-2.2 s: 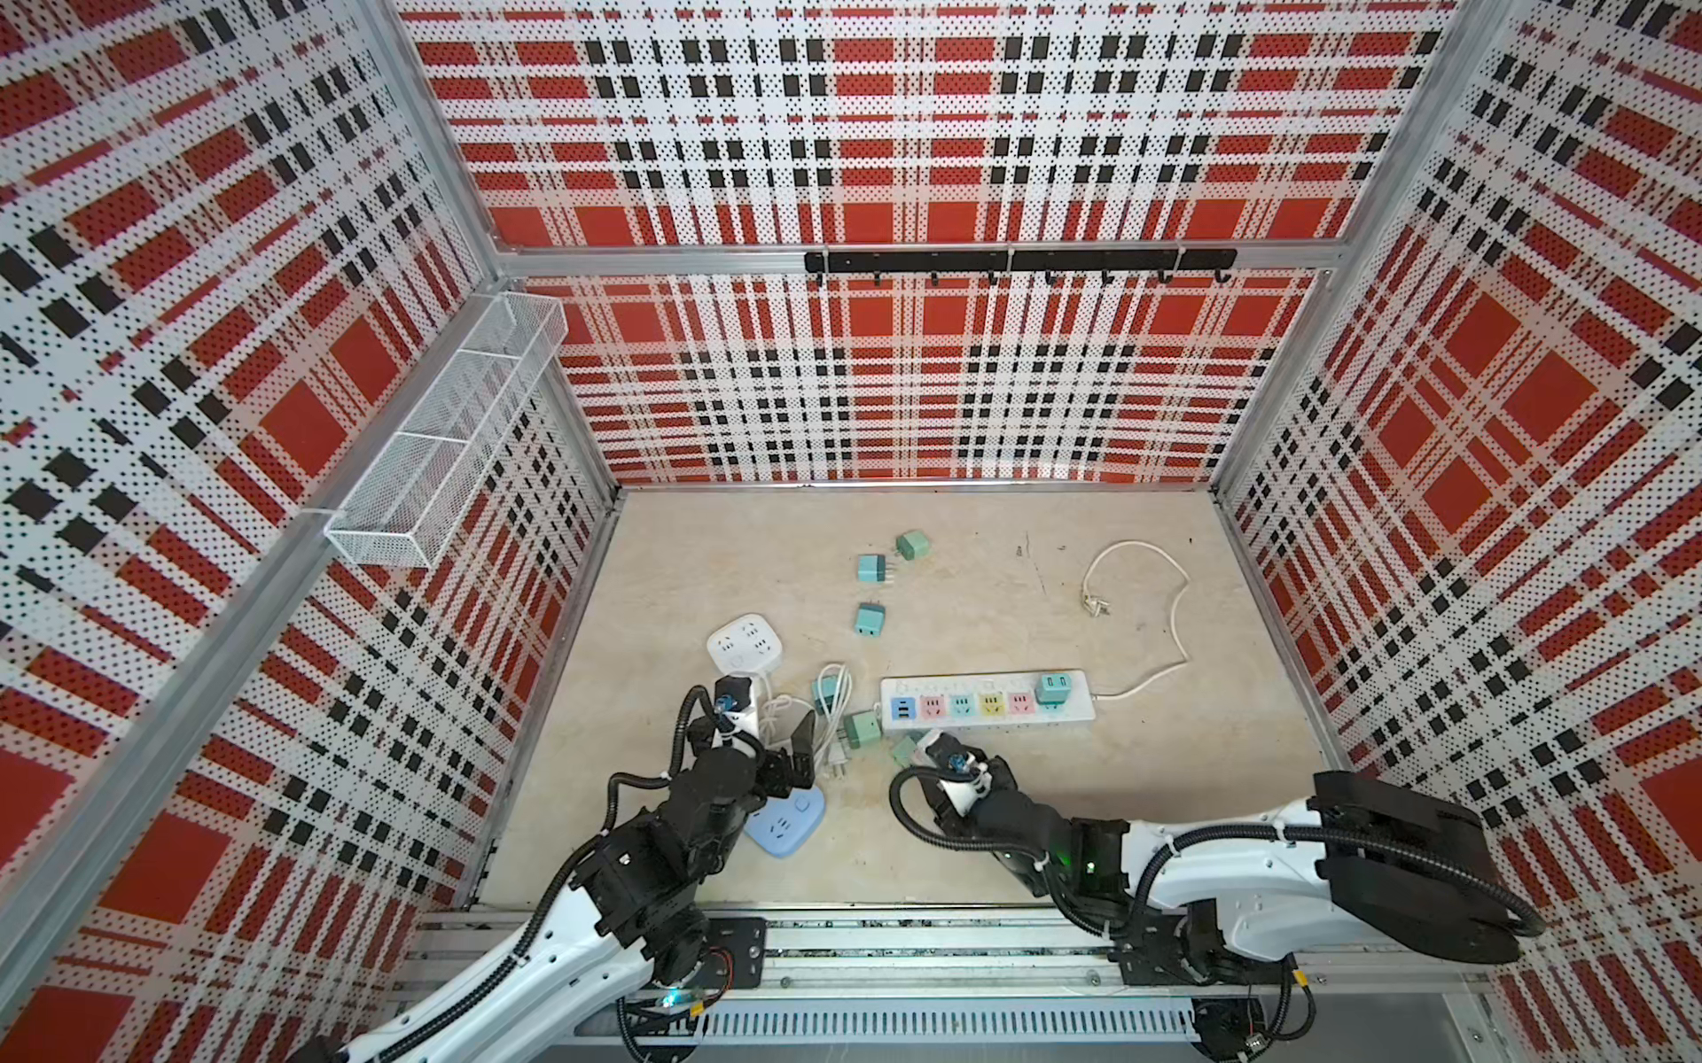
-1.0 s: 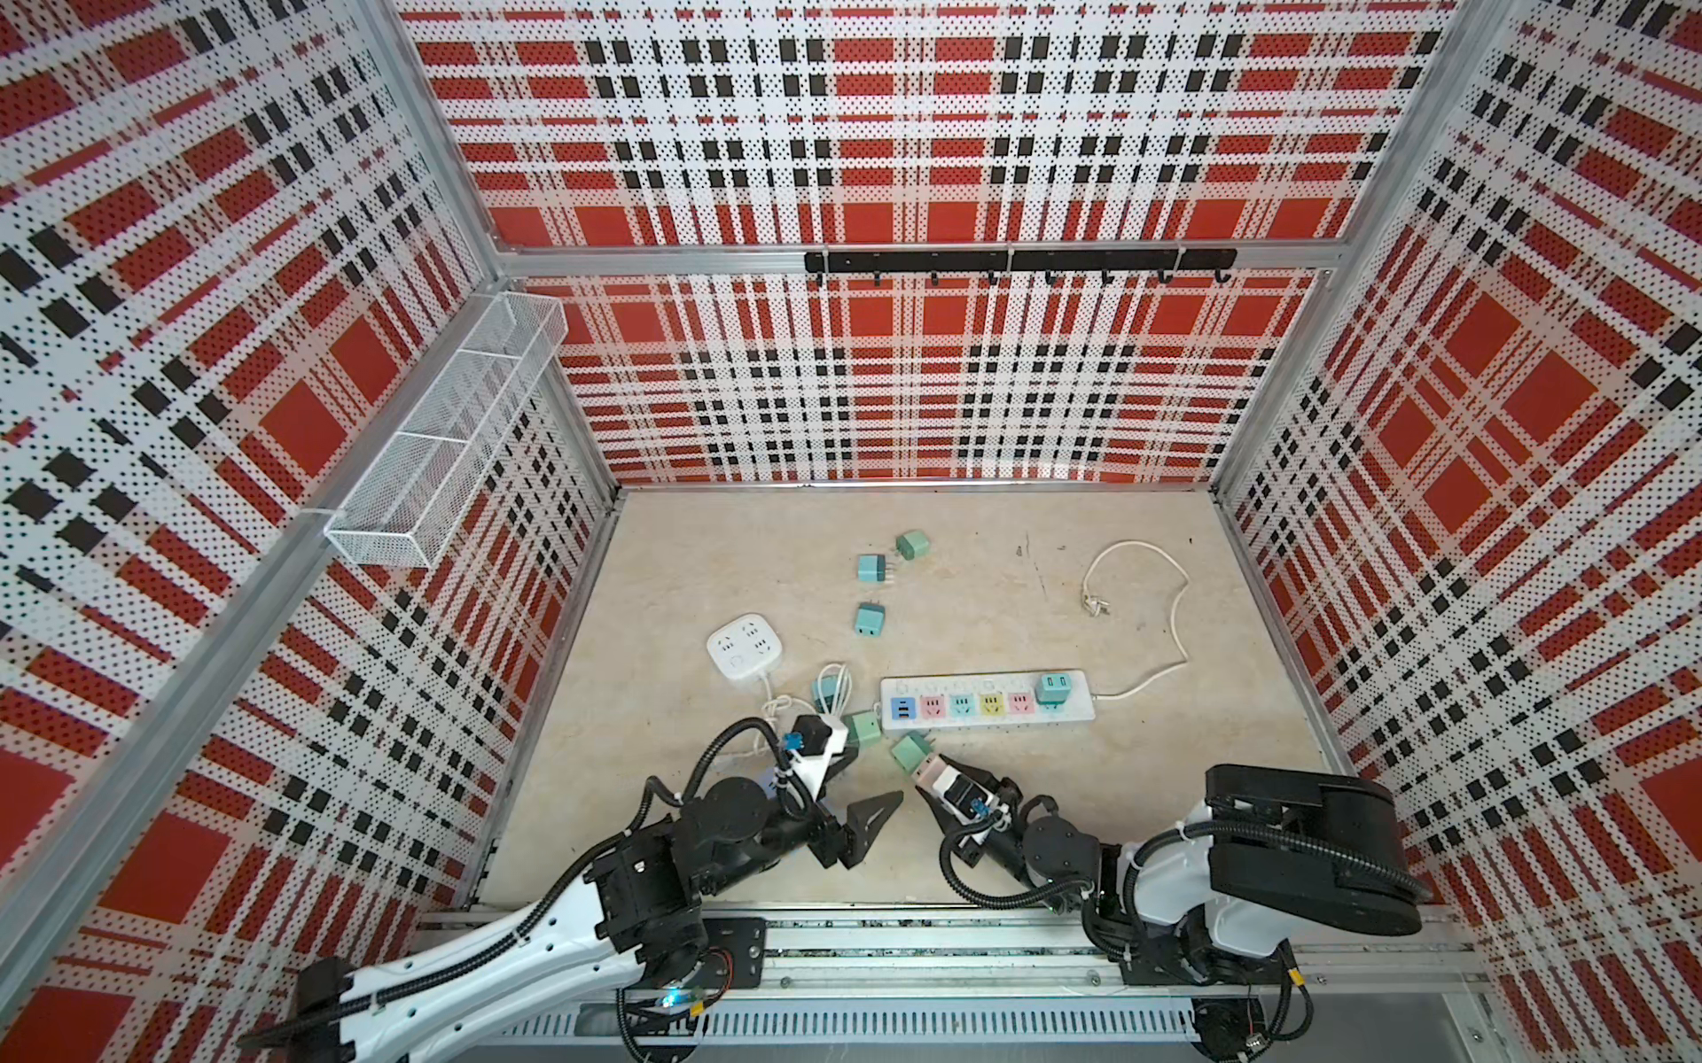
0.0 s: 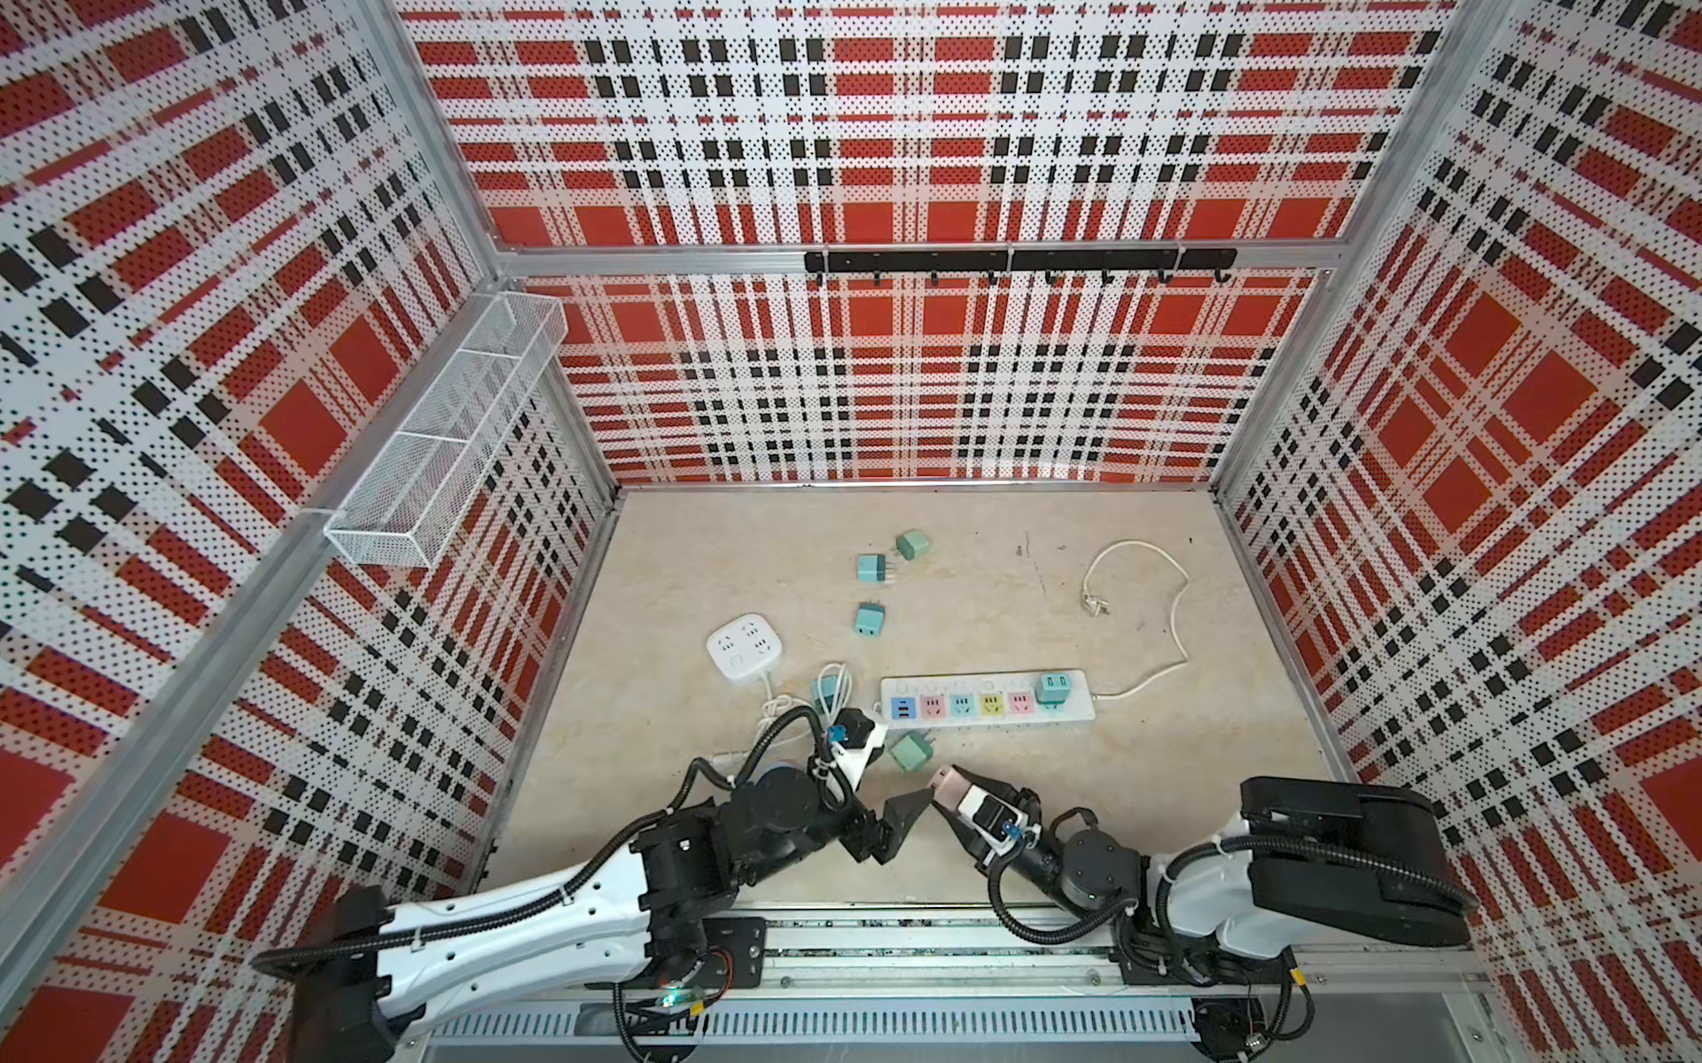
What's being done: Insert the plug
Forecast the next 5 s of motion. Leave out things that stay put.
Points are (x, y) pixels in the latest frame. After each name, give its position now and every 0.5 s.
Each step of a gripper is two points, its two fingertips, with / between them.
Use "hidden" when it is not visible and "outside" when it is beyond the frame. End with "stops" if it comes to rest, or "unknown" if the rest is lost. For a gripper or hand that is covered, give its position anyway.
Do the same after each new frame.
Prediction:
pink plug: (949, 787) (948, 787) (947, 787) (947, 788) (928, 763) (899, 723) hidden hidden hidden hidden hidden
left gripper: (894, 765)/(933, 795) (915, 768)/(940, 801) (936, 771)/(947, 808) (946, 777)/(952, 800) (924, 753)/(938, 772) (912, 717)/(932, 733) (958, 723)/(969, 739) (1001, 697)/(1008, 714) (1021, 680)/(1027, 698) stops
right gripper: (933, 797)/(957, 771) (933, 797)/(956, 771) (933, 797)/(955, 771) (933, 799)/(955, 771) (930, 804)/(965, 759) (957, 777)/(1017, 729) (1035, 708)/(1105, 698) (1065, 698)/(1126, 698) stops

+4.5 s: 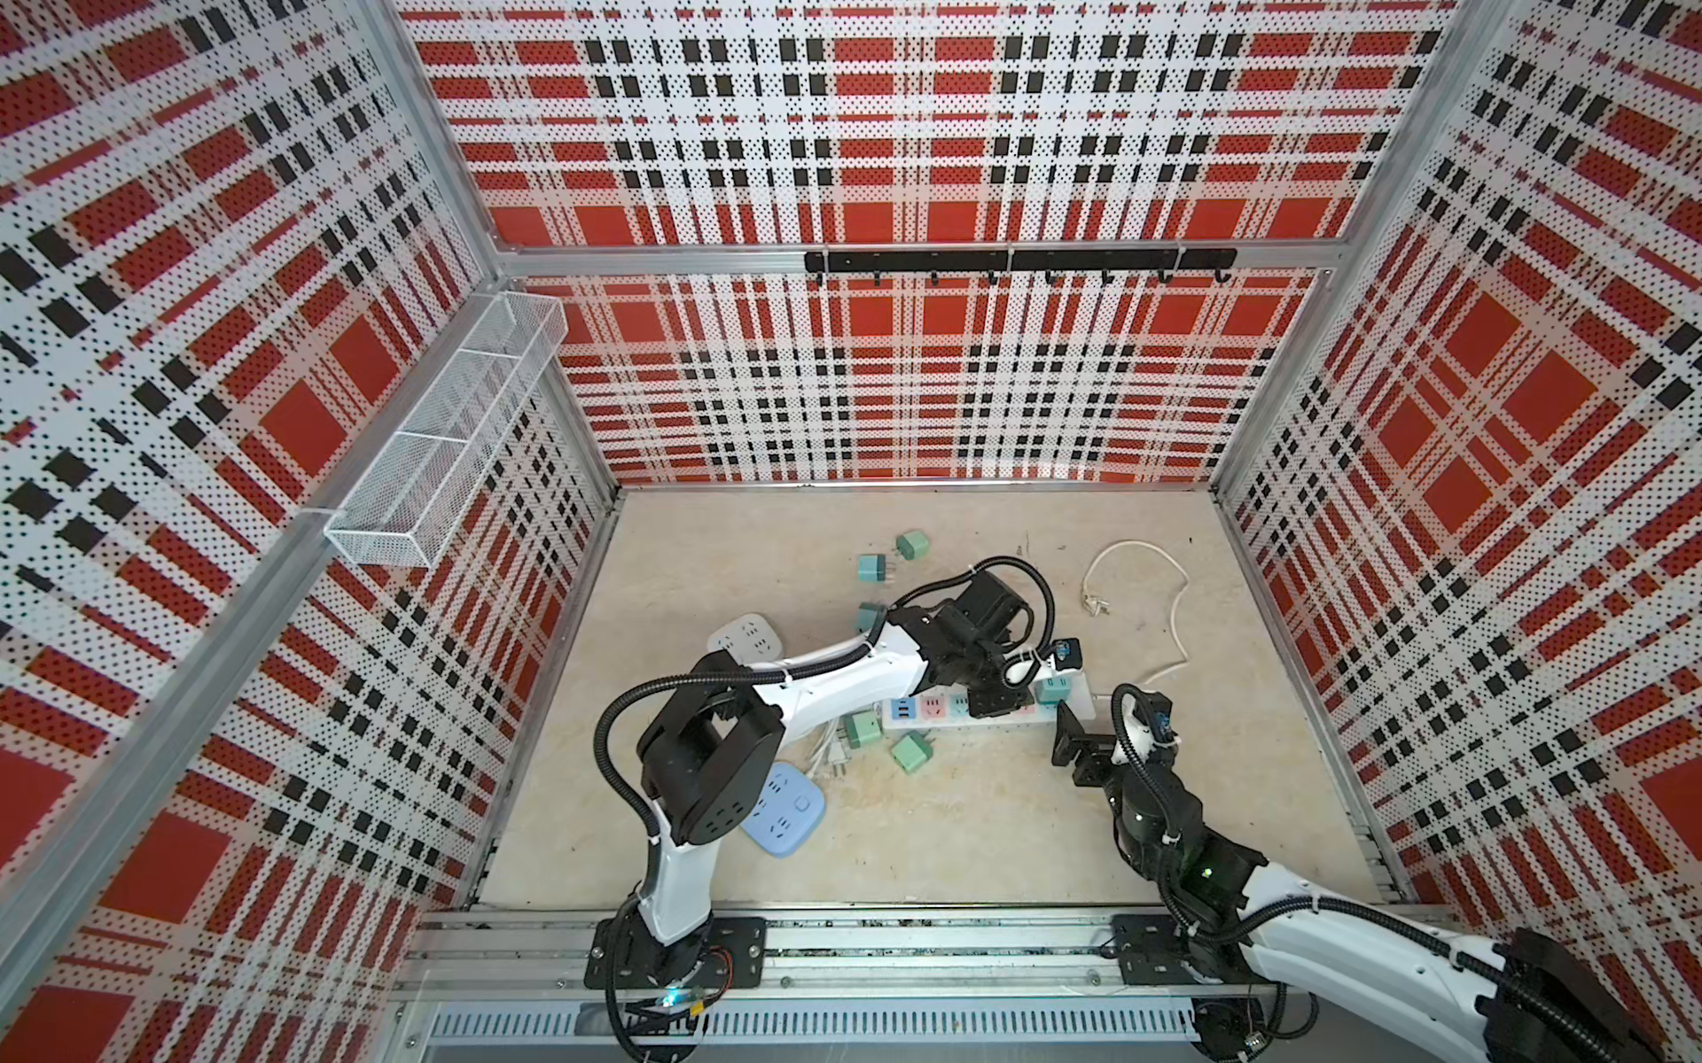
left gripper: (1026, 683)/(1032, 702) (1028, 681)/(1033, 700) (1029, 680)/(1034, 699) (1029, 680)/(1034, 699) (1028, 680)/(1033, 699) (1026, 679)/(1032, 699) (1026, 675)/(1031, 703) (1026, 668)/(1030, 714) (1026, 662)/(1029, 725) (917, 670)/(943, 711) (808, 678)/(857, 697)
right gripper: (1061, 704)/(1117, 702) (1063, 703)/(1119, 702) (1064, 702)/(1120, 702) (1064, 702)/(1120, 702) (1063, 702)/(1118, 702) (1061, 702)/(1117, 702) (1061, 702)/(1117, 702) (1061, 702)/(1117, 702) (1061, 702)/(1117, 702) (1057, 707)/(1096, 691) (1052, 712)/(1076, 680)

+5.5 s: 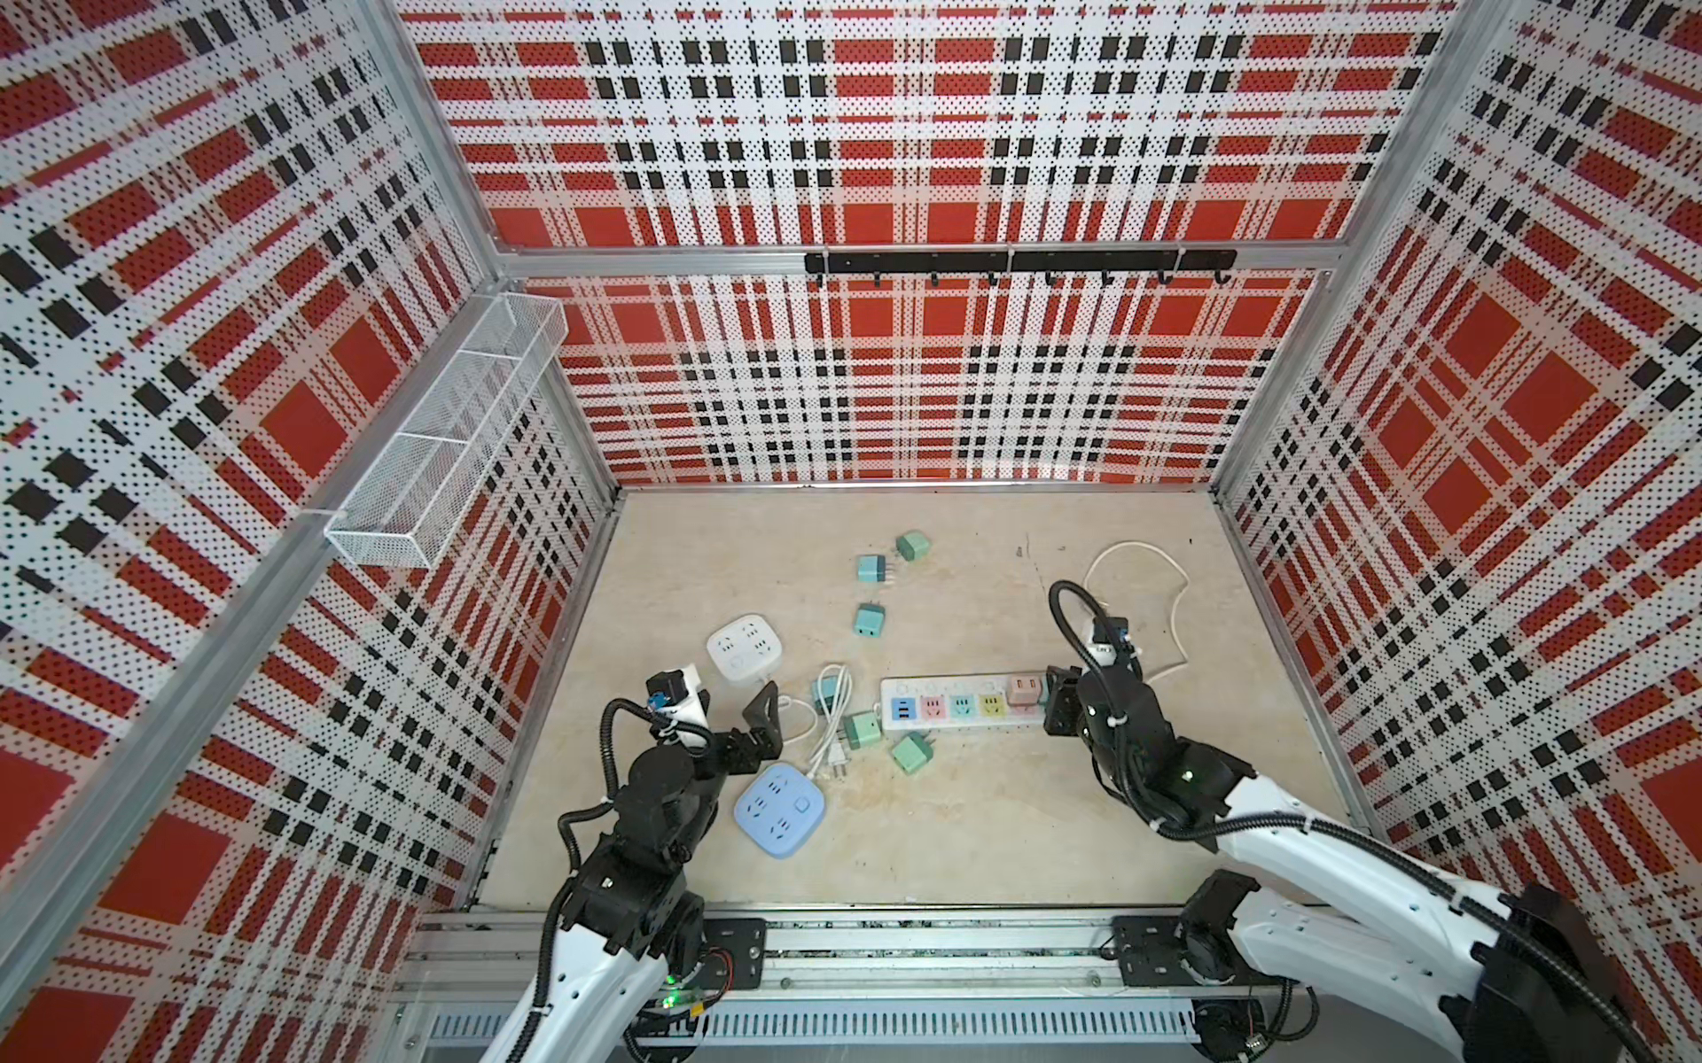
green plug: (910, 752) (910, 752) (910, 752) hidden hidden hidden hidden hidden hidden (848, 834) (890, 784)
right gripper: (1048, 718)/(1056, 670) (981, 744)/(986, 698) (899, 779)/(916, 743) (870, 792)/(890, 758) (843, 824)/(868, 794) (830, 836)/(860, 809) (827, 835)/(861, 810) (823, 839)/(861, 814) (825, 844)/(859, 819) (834, 843)/(859, 821) (877, 795)/(903, 770)

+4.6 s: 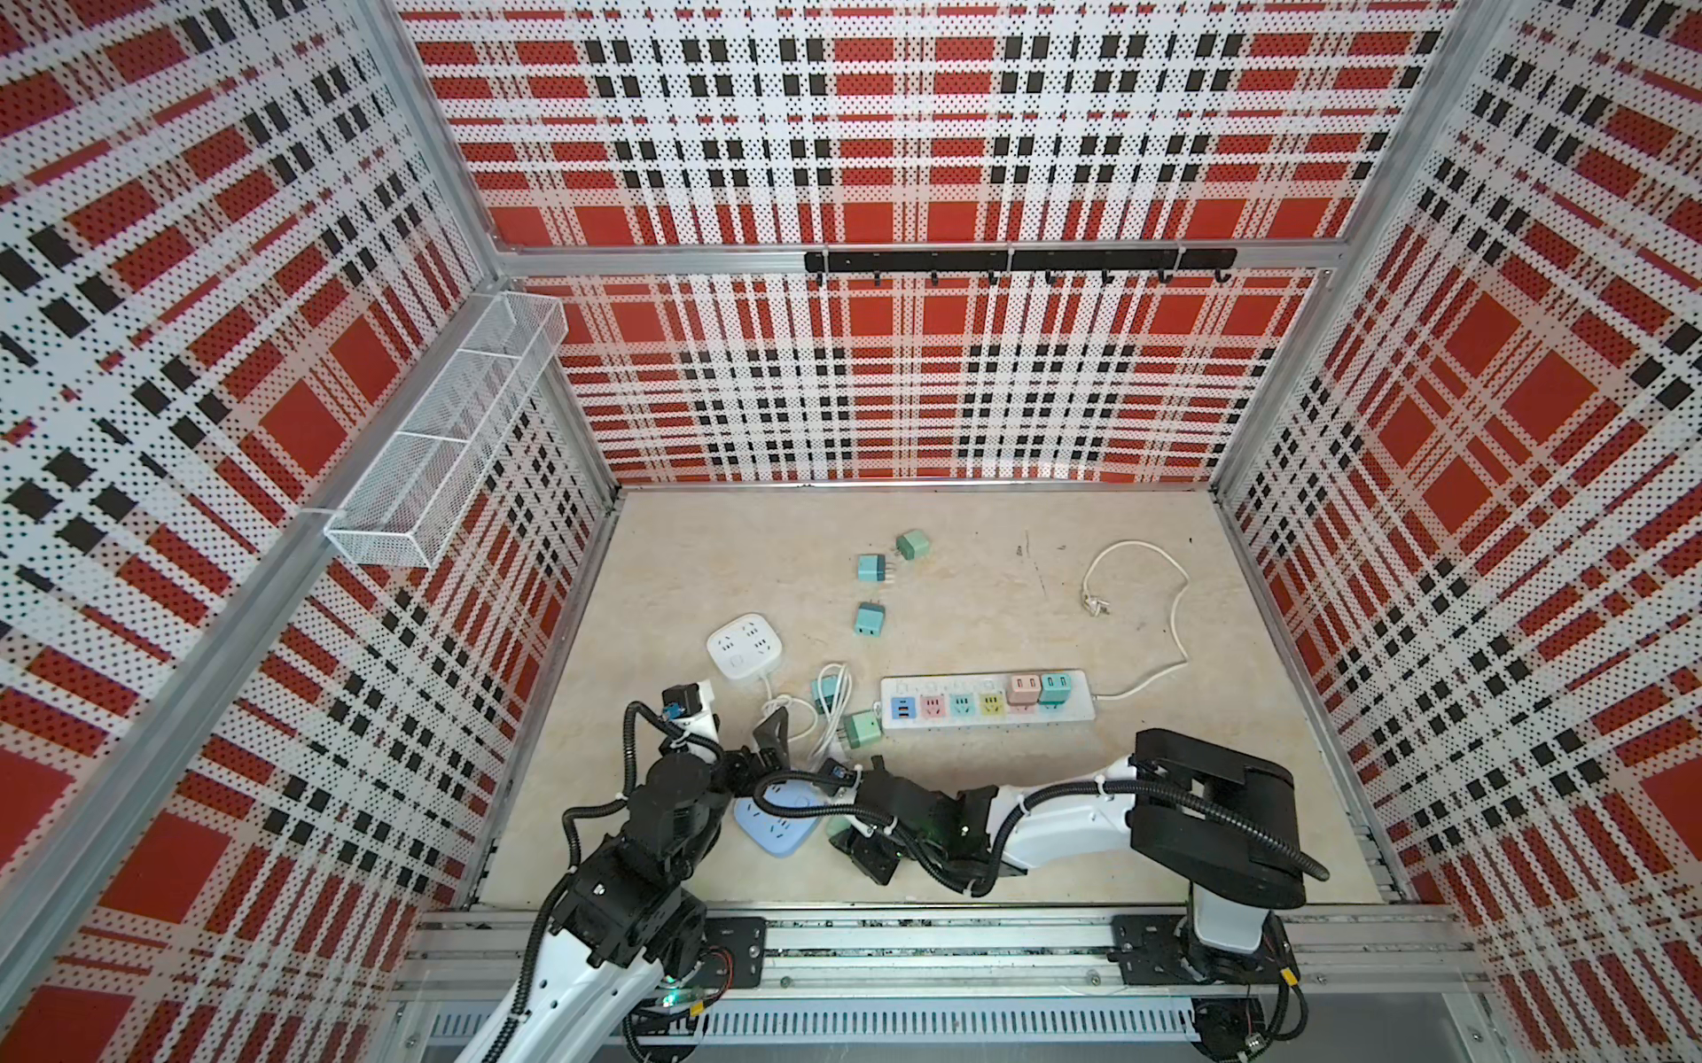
green plug: (848, 834) (897, 776) (939, 742) (964, 731) (972, 734) (970, 741) (965, 741) (952, 748) (935, 760) (924, 757) (896, 747)
left gripper: (718, 712)/(784, 707) (720, 712)/(787, 707) (752, 707)/(808, 713) (833, 736)/(882, 766) (910, 764)/(956, 811) (917, 744)/(959, 782) (925, 746)/(963, 784) (913, 736)/(949, 773) (918, 734)/(943, 772) (917, 738)/(934, 761) (890, 726)/(910, 741)
right gripper: (835, 842)/(859, 821) (883, 788)/(909, 762) (924, 755)/(952, 731) (947, 744)/(978, 718) (954, 748)/(985, 718) (951, 755)/(981, 723) (947, 755)/(978, 723) (935, 761)/(962, 729) (923, 774)/(944, 741) (922, 775)/(951, 733) (921, 772)/(973, 708)

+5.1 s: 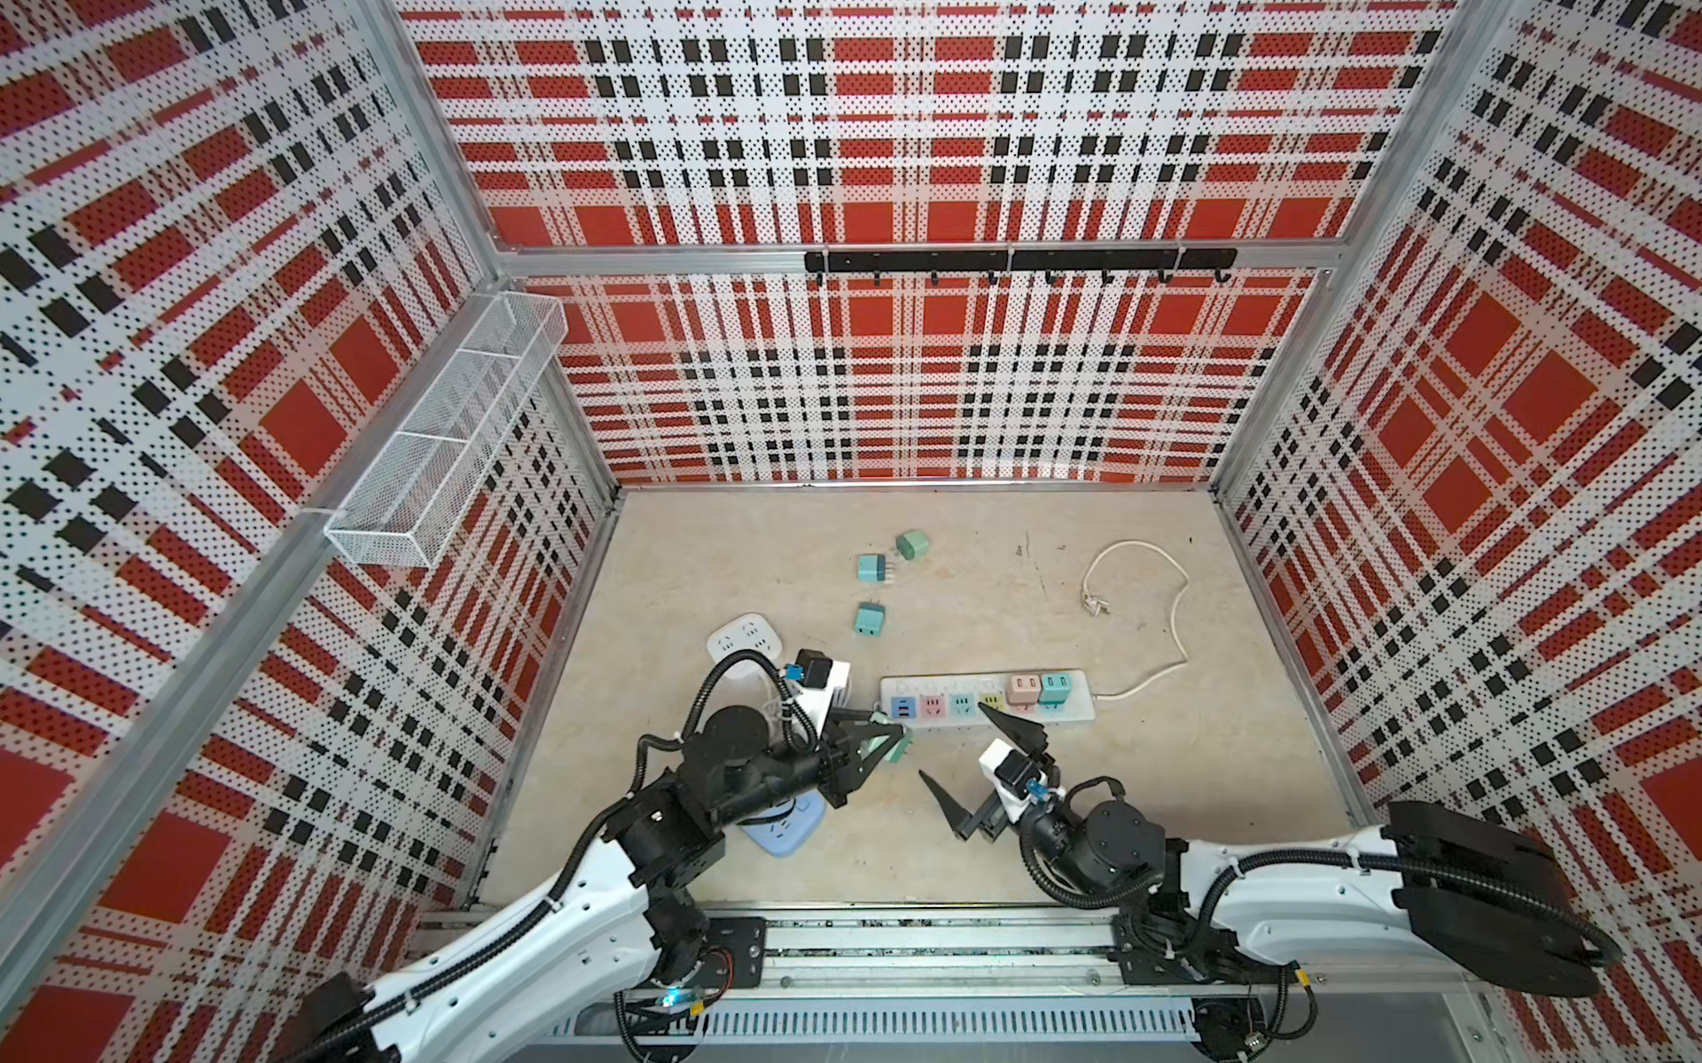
green plug: (888, 744) (867, 718) (926, 718) hidden hidden hidden hidden hidden hidden (992, 691) (992, 691)
left gripper: (883, 723)/(904, 736) (864, 704)/(888, 723) (925, 703)/(941, 727) (973, 679)/(983, 698) (993, 671)/(1001, 688) (999, 679)/(1007, 697) (1000, 680)/(1008, 702) (1000, 680)/(1008, 700) (998, 680)/(1006, 701) (999, 672)/(1005, 719) (950, 647)/(970, 690)
right gripper: (920, 771)/(979, 702) (1112, 630)/(1186, 648) (1112, 645)/(1168, 656) stops

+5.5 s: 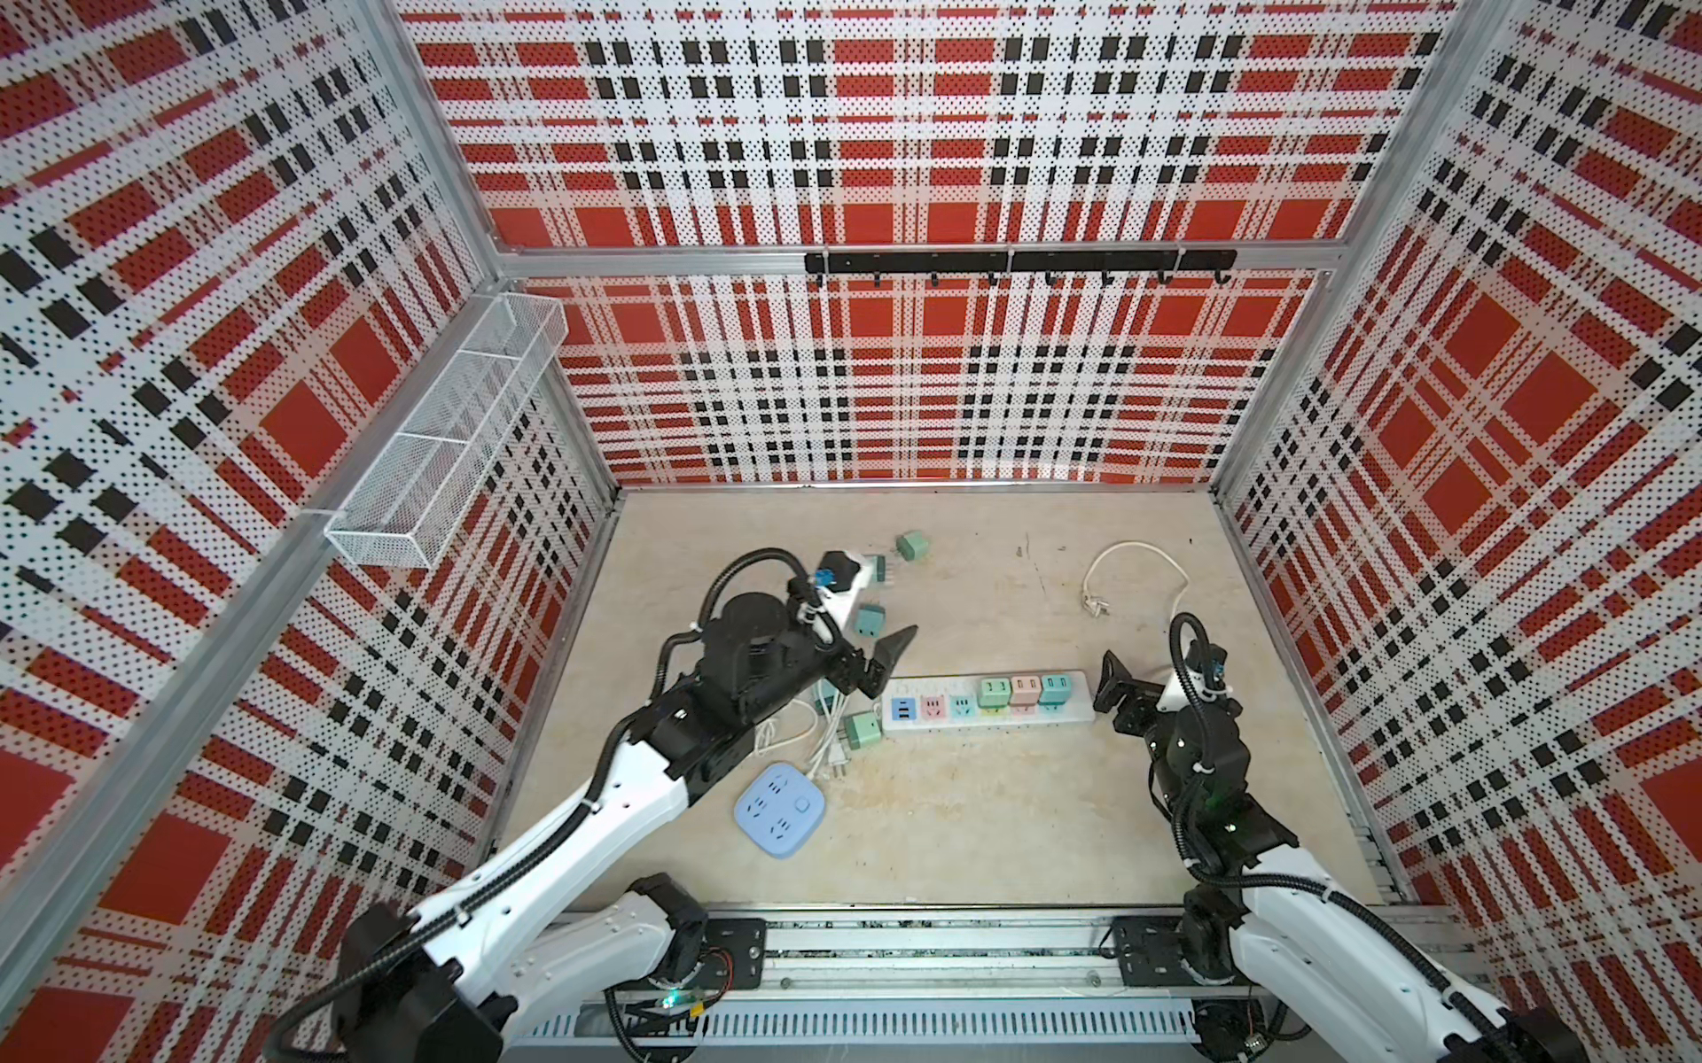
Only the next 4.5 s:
left gripper: (872, 617)/(915, 627) (757, 646)/(810, 642) (703, 679)/(762, 677) (703, 695)/(764, 690) stops
right gripper: (1109, 651)/(1162, 664) (1105, 654)/(1158, 665) (1066, 657)/(1118, 658) (967, 665)/(1010, 649) (880, 696)/(908, 673) (859, 723)/(879, 696) (844, 753)/(861, 724) (856, 775)/(872, 742) (877, 787)/(889, 750) (853, 785)/(867, 748)

